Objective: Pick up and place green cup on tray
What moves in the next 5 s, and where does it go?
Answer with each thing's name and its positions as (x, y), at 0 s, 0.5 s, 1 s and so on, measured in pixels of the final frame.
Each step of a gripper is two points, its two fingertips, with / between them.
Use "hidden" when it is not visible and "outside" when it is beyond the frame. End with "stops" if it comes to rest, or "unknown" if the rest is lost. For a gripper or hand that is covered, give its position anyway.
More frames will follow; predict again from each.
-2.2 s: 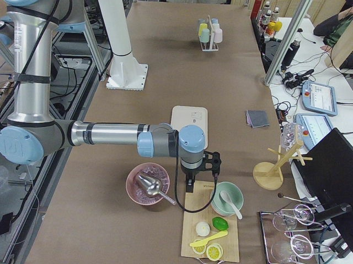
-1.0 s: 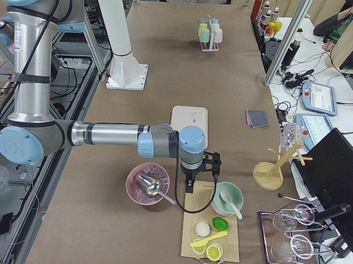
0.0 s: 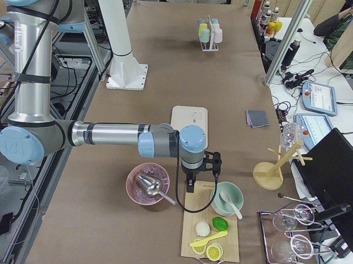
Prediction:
robot's left gripper: outside outside outside/(192, 1) (197, 4)/(192, 10) (197, 8)/(190, 15) (193, 17)/(184, 23) (197, 18)/(186, 24) (202, 22)/(192, 26) (206, 27)/(196, 28) (209, 31)/(199, 31) (208, 33)/(198, 33)
robot's right gripper: (192, 169)/(191, 189) (192, 169)/(191, 189) (193, 169)/(191, 188) (196, 163)/(195, 182) (200, 146)/(199, 163) (196, 139)/(195, 154) (192, 138)/(193, 153) (193, 139)/(194, 154) stops

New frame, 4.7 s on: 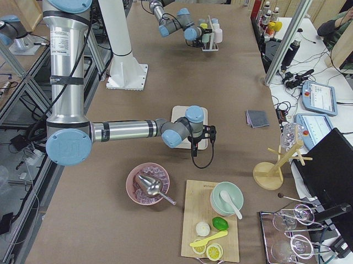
cream tray: (189, 128) (189, 128) (189, 128) (189, 128) (189, 127) (192, 123) (194, 119) (200, 111) (204, 103) (207, 95) (208, 88)
robot's left gripper: (209, 30)/(199, 31) (208, 35)/(198, 34) (208, 38)/(198, 35) (209, 38)/(199, 35) (210, 38)/(201, 34) (211, 37)/(202, 34) (212, 34)/(203, 31) stops
robot's right gripper: (195, 141)/(195, 155) (193, 142)/(192, 155) (190, 142)/(189, 154) (189, 145)/(189, 152) (189, 147)/(189, 149) (189, 145)/(189, 146) (196, 139)/(196, 139) (203, 128)/(203, 129) (208, 117)/(208, 118) (211, 109)/(211, 110) (210, 99)/(210, 100)

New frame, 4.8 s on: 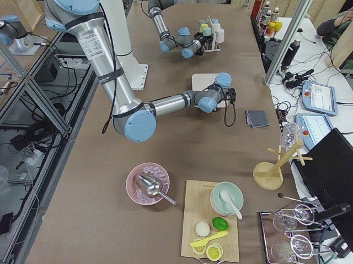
green cup: (207, 34) (207, 31) (206, 27) (204, 21) (207, 30) (210, 38) (212, 46) (212, 51) (213, 56) (211, 60) (209, 63)
cream tray: (210, 91) (207, 85) (205, 80) stops
robot's left gripper: (212, 33)/(205, 31) (212, 33)/(205, 31) (211, 26)/(203, 24) (208, 22)/(200, 21) (206, 26)/(199, 30) (208, 36)/(203, 43) (214, 47)/(209, 54) (220, 54)/(214, 59) (218, 58)/(213, 63) (215, 64)/(212, 69) (212, 65)/(210, 71)
robot's right gripper: (211, 103)/(211, 104) (206, 97)/(206, 98) (204, 94)/(204, 95) (204, 93)/(204, 93) (205, 92)/(205, 93) (209, 89)/(209, 98) (222, 91)/(222, 104) (216, 110)/(219, 122) (203, 144)/(209, 159) (192, 163)/(194, 181) (192, 166)/(193, 185)

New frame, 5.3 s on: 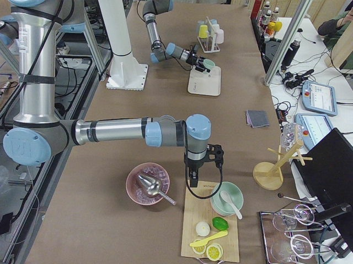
green cup: (208, 65) (210, 69) (212, 70) (213, 71) (213, 71) (212, 72) (210, 72) (208, 73) stops
robot's left gripper: (212, 66)/(211, 72) (214, 69)/(213, 75) (216, 70)/(215, 76) (218, 70)/(217, 76) (217, 70)/(216, 76) (216, 71)/(215, 77) (214, 71)/(212, 79) (211, 70)/(208, 78) (208, 69)/(203, 77) (207, 69)/(201, 77) (205, 68)/(199, 75)

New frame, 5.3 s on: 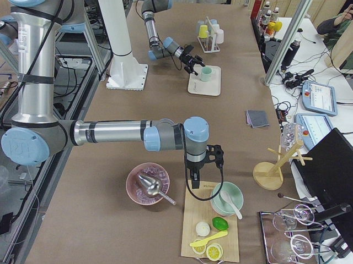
robot's left gripper: (205, 65)/(197, 72) (210, 62)/(202, 69) (215, 53)/(208, 60) (221, 35)/(215, 42) (221, 12)/(219, 17) outside/(211, 4) outside outside stops

